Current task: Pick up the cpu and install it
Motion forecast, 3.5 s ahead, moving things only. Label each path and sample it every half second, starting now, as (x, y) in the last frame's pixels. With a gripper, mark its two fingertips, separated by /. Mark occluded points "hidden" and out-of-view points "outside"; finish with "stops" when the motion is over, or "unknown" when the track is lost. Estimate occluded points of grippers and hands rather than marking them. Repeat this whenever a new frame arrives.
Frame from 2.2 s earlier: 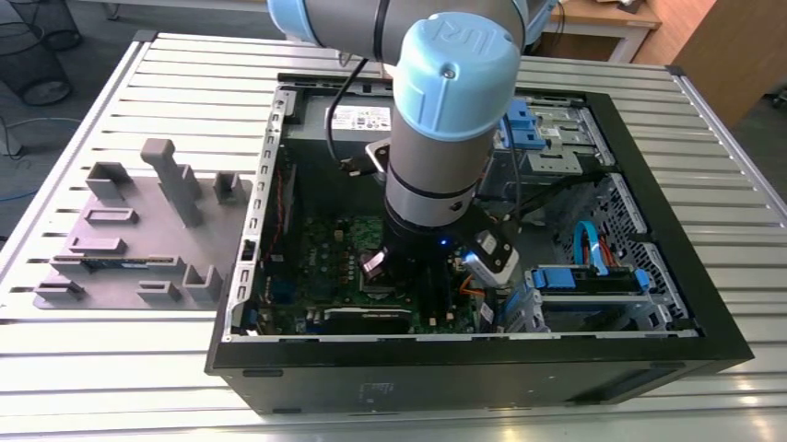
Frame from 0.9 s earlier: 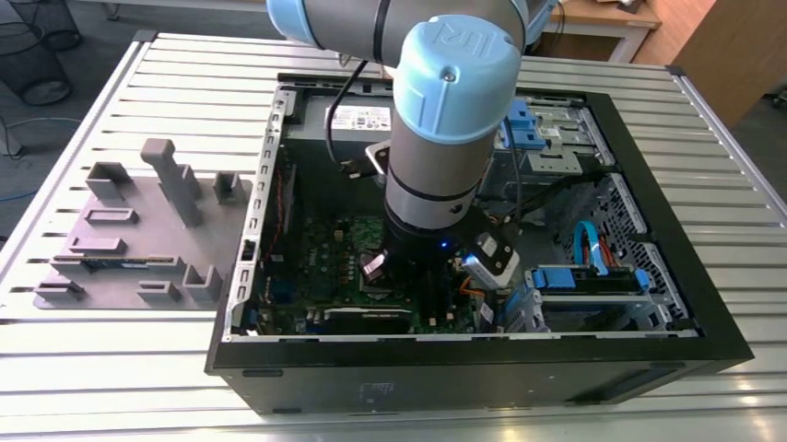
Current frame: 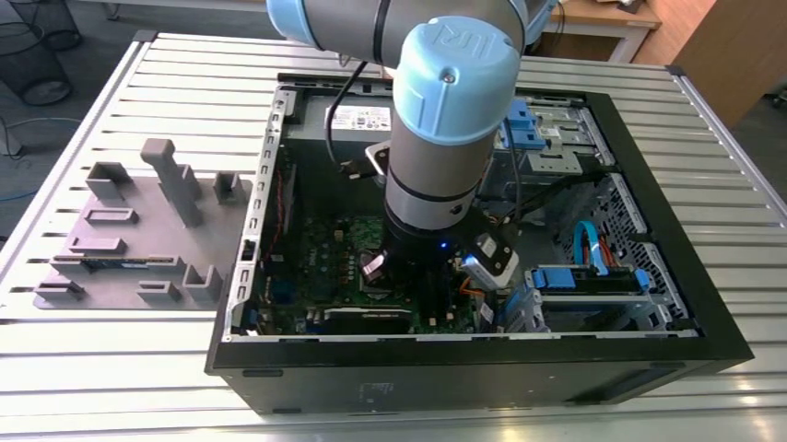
gripper: (414, 298)/(414, 298) (415, 296)/(414, 297) (415, 292)/(415, 292) (414, 292)/(414, 292) (399, 291)/(399, 292) (389, 290)/(389, 291) (390, 283)/(389, 283) (390, 274)/(389, 274)

